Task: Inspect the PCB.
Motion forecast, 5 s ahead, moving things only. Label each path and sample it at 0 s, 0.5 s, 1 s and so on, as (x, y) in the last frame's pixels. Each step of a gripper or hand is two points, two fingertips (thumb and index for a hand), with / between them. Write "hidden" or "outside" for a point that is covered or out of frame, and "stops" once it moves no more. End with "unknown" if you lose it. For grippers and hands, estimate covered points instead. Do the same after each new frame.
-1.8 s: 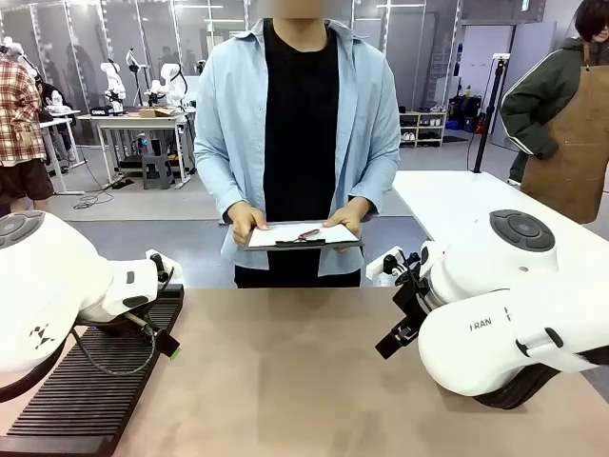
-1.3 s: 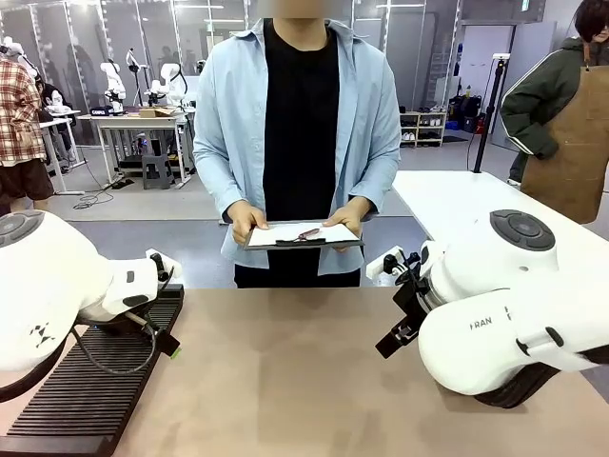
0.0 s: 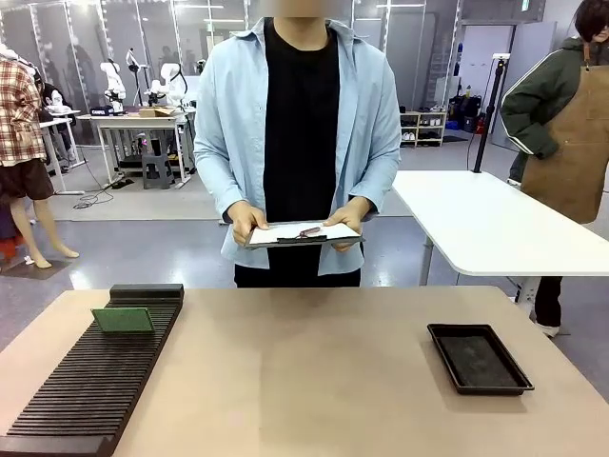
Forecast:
robot's left gripper: outside outside outside (9, 303)/outside (68, 317)/(82, 276) (70, 314)/(84, 274) (63, 310)/(89, 273) (83, 316)/(106, 285) (91, 331)/(113, 303) (103, 334)/(110, 325) (110, 330)/(113, 325)

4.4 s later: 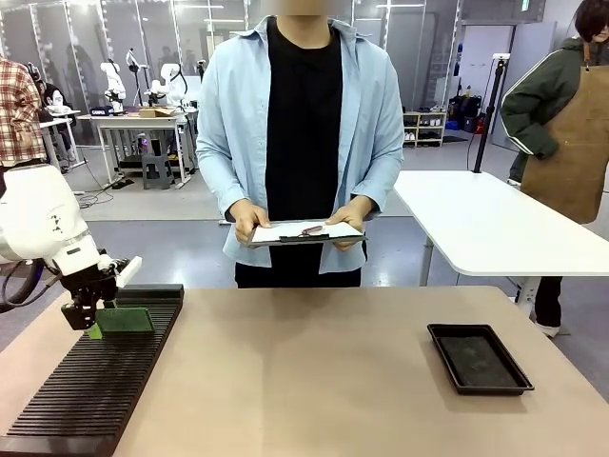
green circuit board: (123, 320) (123, 320) (126, 318) (122, 295) (145, 278) (168, 261) (190, 267) (194, 269) stops
clipboard with paper: (306, 232) (305, 229) (303, 227) (302, 227) (306, 220) (311, 213) (312, 214) (319, 217) (331, 215) (330, 217) (326, 221)
red pen: (311, 230) (310, 227) (309, 224) (308, 223) (313, 216) (318, 210) (319, 212) (326, 216) (336, 212) (337, 214) (336, 218)
hand on the left: (268, 226)/(257, 243) (267, 224)/(258, 240) (267, 222)/(258, 238) (265, 221)/(257, 237) (265, 214)/(260, 229) (265, 206)/(263, 221) (269, 208)/(263, 223) (264, 212)/(264, 222) (241, 223)/(258, 226) (223, 234)/(234, 236) (207, 243)/(207, 247)
hand on the right: (326, 222)/(335, 244) (325, 220)/(332, 241) (325, 218)/(331, 239) (324, 217)/(331, 238) (327, 212)/(328, 231) (331, 207)/(325, 223) (333, 206)/(334, 226) (341, 209)/(344, 230) (346, 208)/(345, 225) (343, 208)/(343, 224) (338, 209)/(341, 225)
robot's left gripper: (106, 331)/(108, 328) (110, 331)/(112, 327) (113, 324)/(114, 324) (107, 300)/(108, 299) (122, 279)/(122, 278) (163, 265)/(163, 265) (196, 277)/(196, 277) stops

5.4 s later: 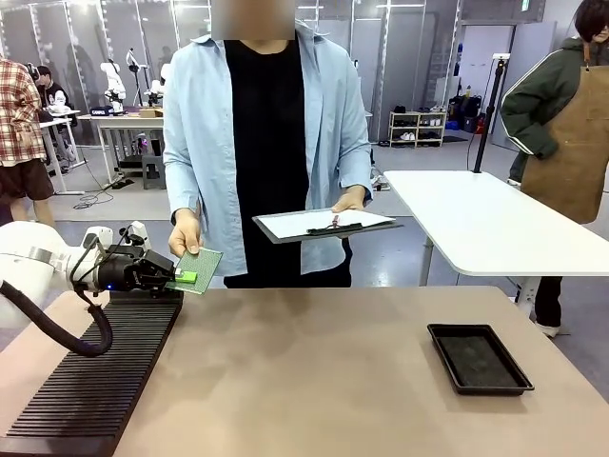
green circuit board: (194, 269) (226, 237) (258, 205) (290, 172) (311, 184) (322, 180) (321, 184) (327, 187) (337, 196) stops
red pen: (335, 221) (331, 221) (327, 221) (323, 221) (329, 221) (329, 223) (324, 222) (329, 217) (337, 221) (338, 225) (337, 228)
hand on the left: (194, 251)/(185, 256) (219, 224)/(213, 230) (243, 197)/(242, 203) (267, 169)/(270, 177) (291, 177)/(296, 185) (301, 174)/(306, 182) (299, 178)/(304, 187) (305, 180)/(310, 189) (321, 172)/(324, 181) (327, 178)/(332, 187) (330, 189)/(339, 196)
hand on the right: (334, 209)/(339, 226) (336, 210)/(340, 228) (338, 211)/(341, 231) (340, 211)/(343, 233) (344, 211)/(349, 234) (346, 212)/(351, 235) (345, 212)/(350, 236) (350, 211)/(354, 234) (362, 212)/(363, 235) (360, 215)/(361, 237) (354, 218)/(355, 240)
robot's left gripper: (197, 277)/(197, 279) (192, 268)/(196, 286) (190, 264)/(195, 288) (189, 264)/(193, 289) (189, 264)/(193, 289) (184, 265)/(186, 290) (109, 263)/(94, 279) (31, 268)/(8, 267) outside outside outside

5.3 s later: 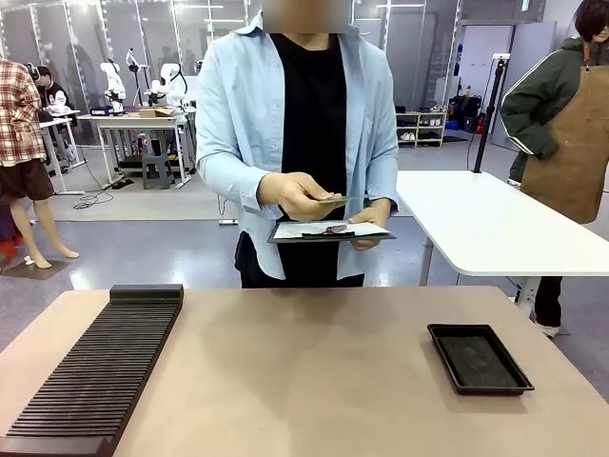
green circuit board: (341, 200) (336, 217) (336, 221) (346, 224) (359, 227) (364, 227) (366, 228) stops
clipboard with paper: (330, 231) (321, 238) (317, 238) (325, 238) (336, 238) (339, 238) (341, 240) stops
red pen: (336, 229) (326, 237) (324, 237) (332, 238) (342, 239) stops
hand on the left: (332, 196)/(344, 202) (320, 210)/(328, 217) (319, 213)/(325, 220) (330, 215)/(335, 222) (344, 217)/(346, 226) (348, 218)/(348, 228) (351, 219)/(350, 228) (350, 219)/(349, 228) (350, 222)/(348, 232) stops
hand on the right: (350, 220)/(352, 242) (350, 221)/(349, 240) (351, 222)/(348, 242) (356, 221)/(355, 243) (363, 221)/(364, 243) stops
robot's right gripper: outside outside outside/(606, 255) (520, 277)/(515, 218) (428, 278)/(418, 219) (386, 261)/(381, 203) (363, 247)/(364, 202) (356, 247)/(356, 212) (353, 231)/(354, 226) stops

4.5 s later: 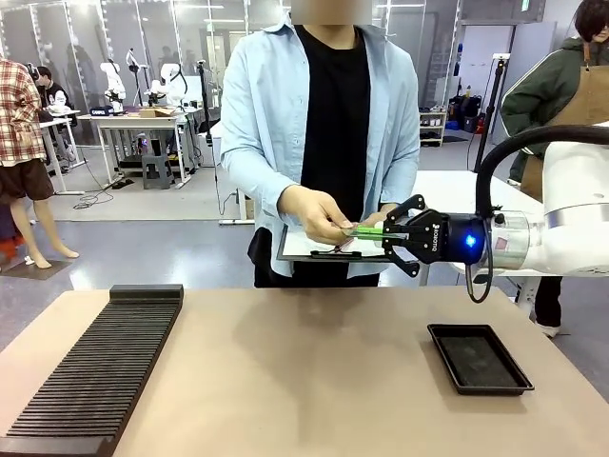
green circuit board: (369, 232) (368, 230) (368, 230) (368, 230) (368, 230) (381, 234) (413, 242) (444, 249) (469, 271) (482, 312) (480, 332)
clipboard with paper: (337, 243) (337, 243) (338, 243) (335, 242) (331, 241) (327, 238) (320, 230) (314, 222) (307, 216) (299, 213) (297, 211)
red pen: (344, 244) (344, 243) (344, 243) (341, 242) (338, 242) (327, 232) (305, 207) (283, 182) (267, 165) (259, 158) (258, 164)
hand on the left: (350, 227)/(349, 235) (350, 225)/(348, 234) (350, 225)/(348, 234) (342, 220)/(342, 236) (335, 215)/(335, 237) (320, 204)/(324, 228) (296, 184)/(308, 203) (271, 164)/(291, 179) (257, 148)/(277, 160) (258, 141)/(267, 151) (261, 150)/(265, 162)
hand on the right: (363, 224)/(365, 245) (363, 223)/(365, 245) (362, 223)/(365, 245) (355, 223)/(360, 244) (348, 223)/(354, 243) (343, 221)/(349, 241) (342, 216)/(348, 235) (341, 211)/(346, 230) (338, 207)/(341, 226) (331, 203)/(334, 224) (326, 202)/(329, 222)
robot's right gripper: (356, 232)/(356, 230) (356, 231)/(356, 229) (356, 231)/(356, 229) (356, 231)/(356, 229) (356, 231)/(356, 229) (356, 231)/(356, 229) (356, 231)/(356, 229) (404, 250)/(404, 249) (478, 276)/(477, 276) (481, 327)/(480, 327) (471, 348)/(470, 348)

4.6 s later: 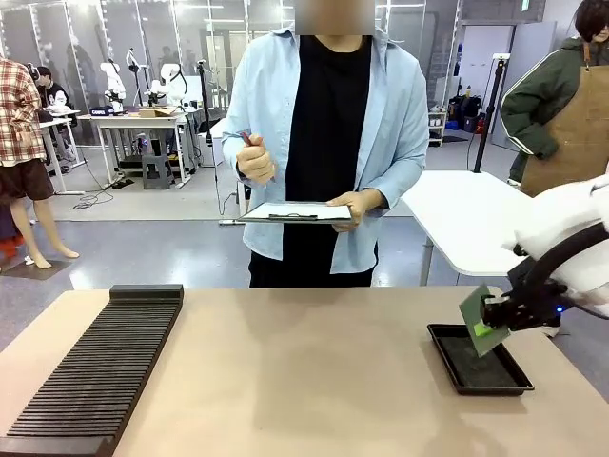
green circuit board: (484, 320) (478, 335) (472, 351) (474, 359) (478, 360) stops
clipboard with paper: (298, 212) (296, 210) (295, 208) (296, 207) (308, 208) (316, 209) (327, 217) (332, 216) (333, 217) (317, 223) (307, 220)
red pen: (258, 157) (258, 165) (259, 174) (265, 177) (266, 177) (266, 172) (256, 170) (250, 176) (242, 182) (235, 186) (254, 184)
hand on the left: (259, 139)/(265, 149) (261, 153)/(265, 165) (264, 166)/(266, 180) (274, 174)/(273, 186) (273, 174)/(275, 187) (268, 165)/(275, 178) (244, 158)/(261, 163) (237, 160)/(259, 171) (229, 165)/(256, 179) (227, 177)/(251, 185) (257, 181)/(268, 188)
hand on the right: (329, 203)/(332, 224) (325, 201)/(328, 222) (321, 200)/(324, 220) (322, 198)/(324, 216) (331, 200)/(333, 218) (339, 200)/(340, 218) (346, 203)/(350, 225) (346, 202)/(348, 223) (344, 202)/(345, 222) (332, 207)/(337, 225) (329, 207)/(335, 224)
robot's right gripper: (479, 335)/(478, 334) (469, 351)/(468, 350) (475, 355)/(457, 351) (482, 350)/(456, 344) (497, 341)/(456, 333) (497, 342)/(456, 334) (497, 342)/(456, 334) (497, 340)/(456, 332) (548, 286)/(506, 286) outside/(591, 228) outside

